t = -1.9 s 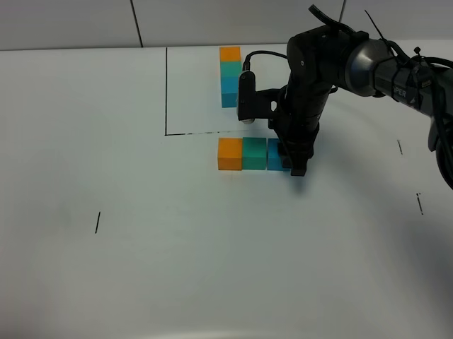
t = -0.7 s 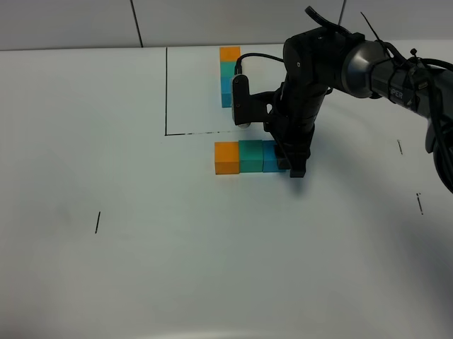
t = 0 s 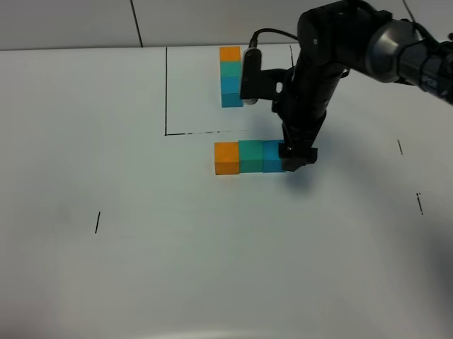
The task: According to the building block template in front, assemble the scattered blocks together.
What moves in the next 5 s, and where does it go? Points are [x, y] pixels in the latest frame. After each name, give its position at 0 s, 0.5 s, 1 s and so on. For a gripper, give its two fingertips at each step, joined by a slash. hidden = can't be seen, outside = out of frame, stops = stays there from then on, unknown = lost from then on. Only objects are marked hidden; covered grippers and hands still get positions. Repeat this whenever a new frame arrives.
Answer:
orange block: [227, 158] [227, 158] [227, 158] [227, 158] [227, 158] [227, 158] [227, 158] [227, 158] [228, 147] [237, 131] hidden
blue block: [275, 156] [275, 156] [275, 156] [275, 156] [275, 156] [275, 156] [275, 156] [275, 156] [275, 157] [266, 164] [245, 182]
black robot gripper: [289, 169]/[286, 123] [346, 177]/[365, 140] [402, 189]/[436, 168] [419, 192]/[438, 170] [355, 183]/[359, 138] [262, 165]/[266, 119] [259, 176]/[263, 130] [252, 179]/[255, 133] [249, 164]/[255, 142] [243, 161]/[265, 147] [228, 174]/[258, 172]

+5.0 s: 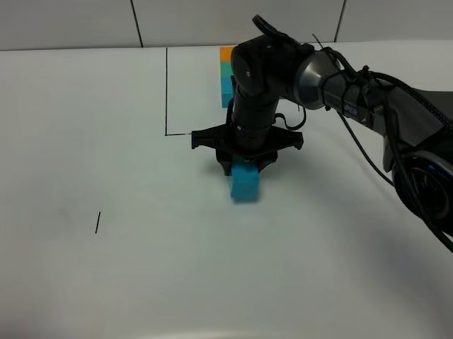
black robot gripper: [228, 174]/[258, 172] [233, 170]/[263, 169] [230, 173]/[259, 172] [227, 176]/[261, 174] [207, 181]/[266, 177] [228, 141]/[294, 130] [280, 77]/[344, 77] [412, 66]/[452, 71] outside outside outside

